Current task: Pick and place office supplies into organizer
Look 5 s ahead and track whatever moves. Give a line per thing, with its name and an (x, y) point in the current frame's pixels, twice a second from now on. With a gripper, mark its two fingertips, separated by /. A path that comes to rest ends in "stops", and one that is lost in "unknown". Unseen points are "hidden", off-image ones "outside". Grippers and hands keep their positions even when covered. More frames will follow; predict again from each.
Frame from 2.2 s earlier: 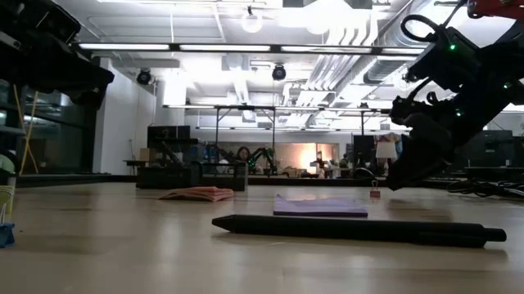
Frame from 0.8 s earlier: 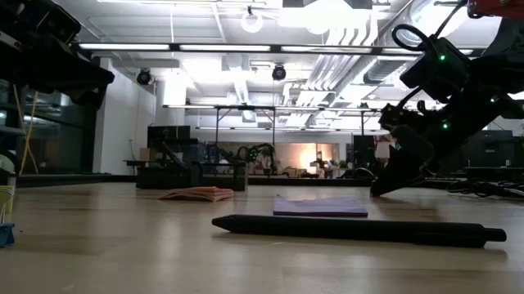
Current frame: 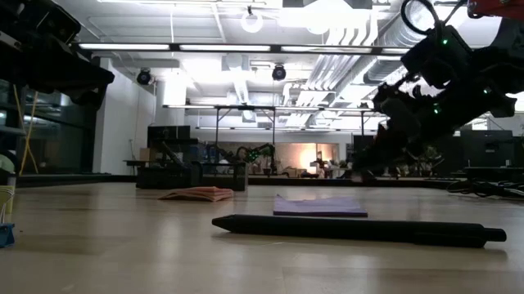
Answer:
red binder clip: (356, 175) (302, 151) (237, 142) (202, 150) (181, 152) (161, 154) (160, 159) hidden hidden hidden hidden
robot's right gripper: (352, 172)/(352, 172) (300, 147)/(300, 147) (236, 138)/(236, 138) (195, 141)/(195, 141) (171, 144)/(171, 144) (165, 147)/(165, 147) (169, 151)/(172, 151) (160, 149)/(165, 151) (142, 148)/(145, 152) (123, 155)/(128, 157) (141, 171)/(145, 173)

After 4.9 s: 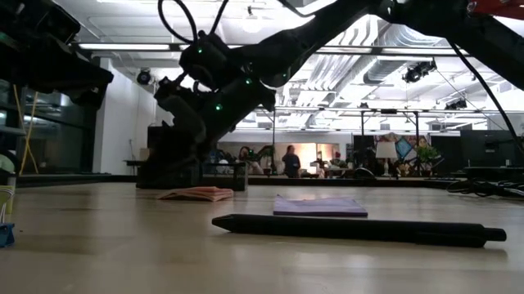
robot's right gripper: (142, 178)/(146, 180) (193, 158)/(198, 160) (224, 173)/(229, 176) (225, 170)/(232, 176) (204, 166)/(213, 169) (205, 168)/(213, 168) (212, 171)/(219, 170) (205, 170)/(214, 169) (204, 172)/(219, 172) (200, 169)/(220, 174) (188, 181)/(215, 180)

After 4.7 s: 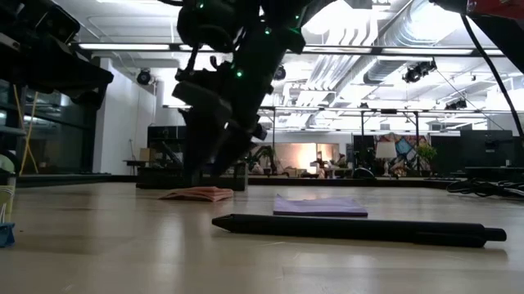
orange sticky note pad: (199, 194) (199, 194) (199, 194) (199, 192) (200, 189) (203, 185) (206, 179) (209, 174) (215, 159) (216, 144) (219, 141)
robot's right gripper: (190, 176)/(215, 177) (187, 182)/(215, 179) (192, 195)/(219, 191) (187, 204)/(219, 203) (191, 213)/(220, 210) (191, 206)/(220, 205) (194, 199)/(220, 196) (199, 182)/(223, 180) (208, 166)/(227, 162) (210, 151)/(227, 149) (218, 147)/(230, 146)

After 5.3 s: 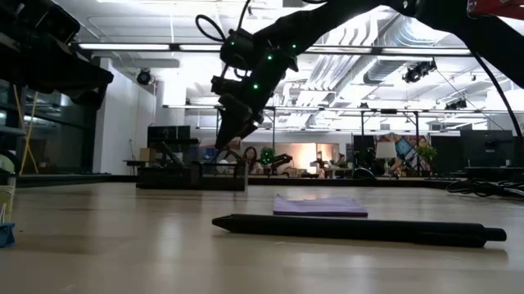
orange sticky note pad: (221, 144) (224, 154) (220, 154) (224, 168) (228, 183) (231, 184) (236, 186) stops
black mesh desk organizer: (191, 169) (191, 169) (191, 169) (193, 169) (195, 169) (198, 169) (207, 170) stops
robot's right gripper: (218, 148)/(228, 148) (219, 158)/(228, 157) (217, 157)/(226, 154) (218, 163)/(229, 159) (232, 172)/(245, 166) (236, 165)/(247, 163) (230, 148)/(234, 164) (225, 111)/(231, 142) (227, 120)/(233, 152) (225, 157)/(239, 175) (233, 179)/(246, 185)

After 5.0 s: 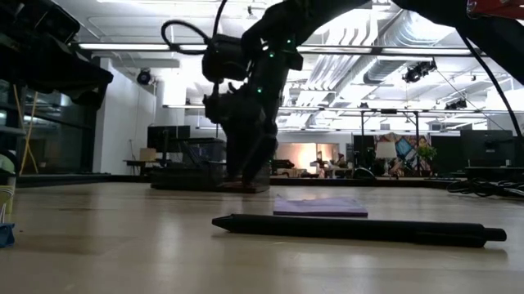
robot's right gripper: (233, 179)/(246, 185) (240, 184)/(254, 183) (194, 151)/(215, 161) (168, 134)/(194, 152) (160, 132)/(188, 146) (165, 135)/(182, 144) (150, 123)/(151, 124) (220, 93)/(220, 93) (326, 104)/(326, 104) (368, 96)/(368, 96) (396, 95)/(396, 95)

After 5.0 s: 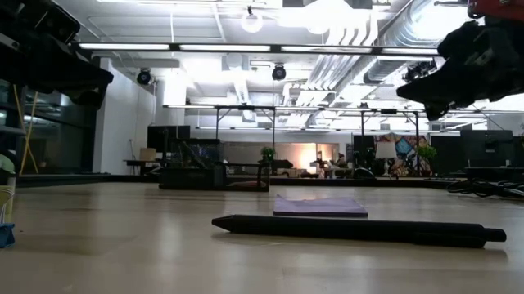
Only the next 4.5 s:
robot's left gripper: (107, 69)/(107, 69) (107, 69)/(107, 69) (108, 68)/(107, 68) (109, 61)/(109, 61) (98, 64)/(98, 64) (104, 25)/(104, 25) (64, 101)/(63, 101) (22, 125)/(22, 125) (20, 108)/(20, 108) outside

